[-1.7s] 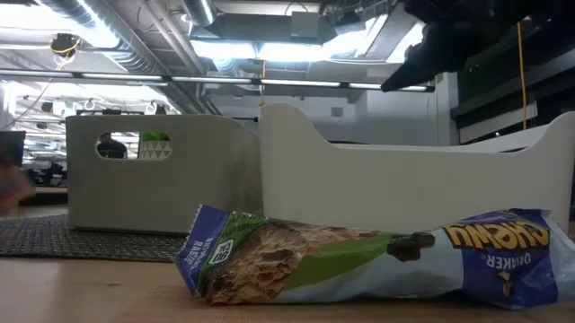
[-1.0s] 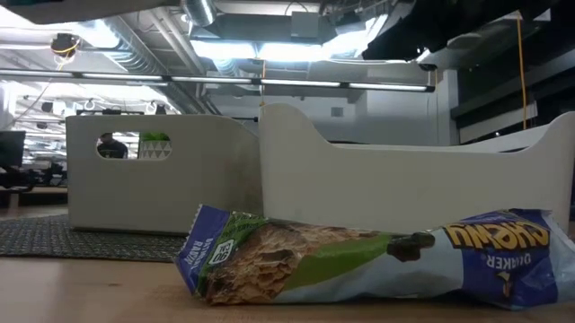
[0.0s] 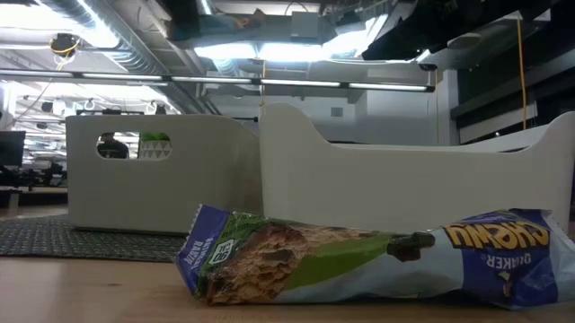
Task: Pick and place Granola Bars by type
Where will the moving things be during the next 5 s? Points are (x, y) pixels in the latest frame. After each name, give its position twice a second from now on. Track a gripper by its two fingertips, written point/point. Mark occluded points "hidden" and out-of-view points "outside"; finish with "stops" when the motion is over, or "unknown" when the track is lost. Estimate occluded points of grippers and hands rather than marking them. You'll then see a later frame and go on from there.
blue granola bar: (216, 29) (208, 98) (201, 149) hidden hidden hidden hidden hidden hidden hidden hidden
robot's left gripper: (197, 41)/(197, 41) (197, 106)/(197, 106) (188, 161)/(188, 161) (192, 165)/(192, 166) (182, 146)/(182, 146) (116, 61)/(106, 41) outside outside outside outside outside

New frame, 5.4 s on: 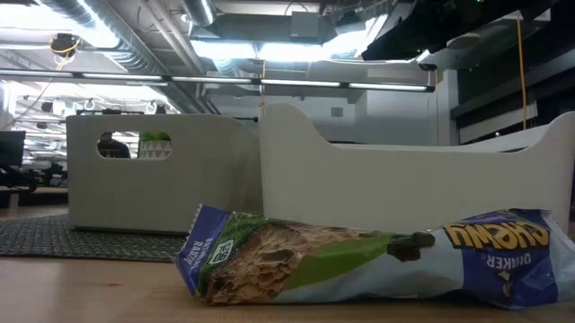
light blue granola bar: hidden hidden hidden hidden hidden hidden (331, 24) (348, 85) hidden hidden hidden
robot's left gripper: outside outside outside outside outside outside (345, 4)/(345, 4) (366, 113)/(366, 113) (367, 113)/(369, 113) (361, 64)/(366, 53) outside

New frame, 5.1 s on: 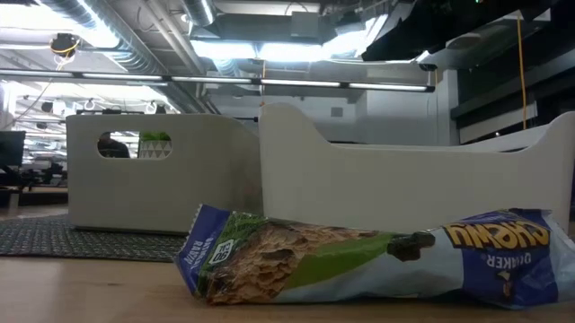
Chewy oatmeal raisin granola bar: (377, 257) (377, 257) (377, 257) (377, 257) (377, 257) (370, 257) (334, 257) (373, 266) (377, 205) hidden hidden
white bin with handle slot: (172, 174) (172, 174) (172, 174) (172, 174) (172, 174) (171, 174) (161, 174) stops
white bin with curved rim: (417, 188) (417, 188) (417, 188) (417, 188) (416, 188) (413, 185) (413, 170) (409, 199) stops
robot's left gripper: outside outside (348, 5)/outside (330, 181)/(288, 188) (334, 233)/(288, 265) (334, 242)/(292, 276) (292, 285)/outside (300, 276)/(266, 302) (304, 210)/(295, 211) outside outside

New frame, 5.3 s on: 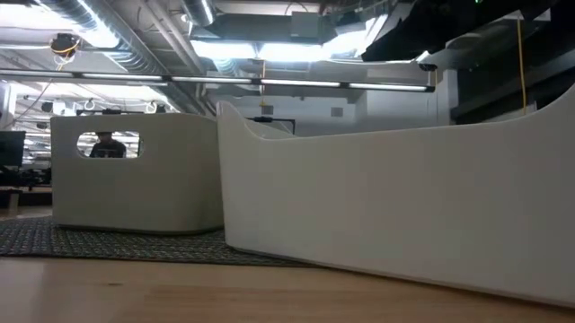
robot's left gripper: outside outside (345, 115)/(344, 114) (346, 115)/(346, 113) (214, 35)/(201, 17) outside outside outside outside outside outside

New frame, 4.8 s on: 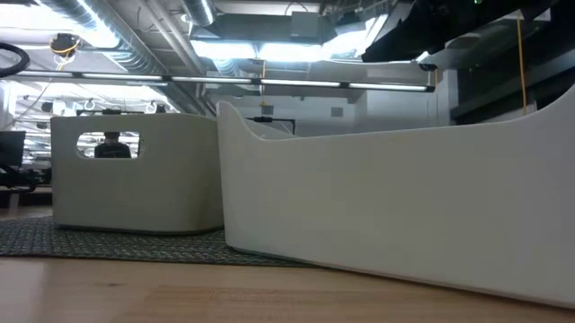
red-brown granola bar: hidden (2, 194) (1, 191) (32, 104) hidden (194, 4) hidden (304, 4) (325, 52) (334, 99) (340, 127)
robot's left gripper: outside outside outside outside outside outside outside (292, 2)/(293, 1) (320, 51)/(321, 51) (324, 101)/(325, 101) (325, 141)/(326, 142)

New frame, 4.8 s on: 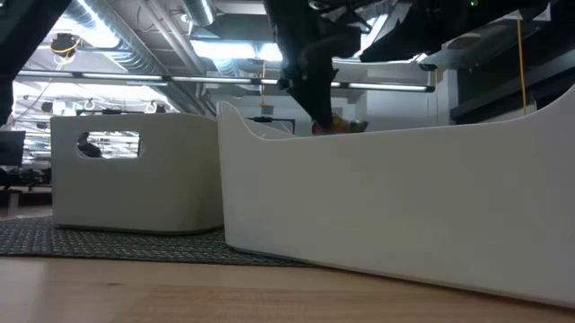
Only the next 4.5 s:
robot's left gripper: (326, 126)/(327, 126) (324, 155)/(325, 155) (317, 151)/(322, 153) (290, 90)/(292, 90) (270, 68)/(273, 67) (269, 107)/(271, 107) (271, 152)/(272, 151) (267, 185)/(266, 184) (263, 195)/(262, 195) (253, 208)/(251, 209)
robot's right gripper: (363, 55)/(360, 59) (364, 56)/(360, 60) (363, 56)/(360, 60) (365, 59)/(361, 62) (365, 58)/(361, 63) (362, 51)/(358, 54) (358, 42)/(355, 47) stops

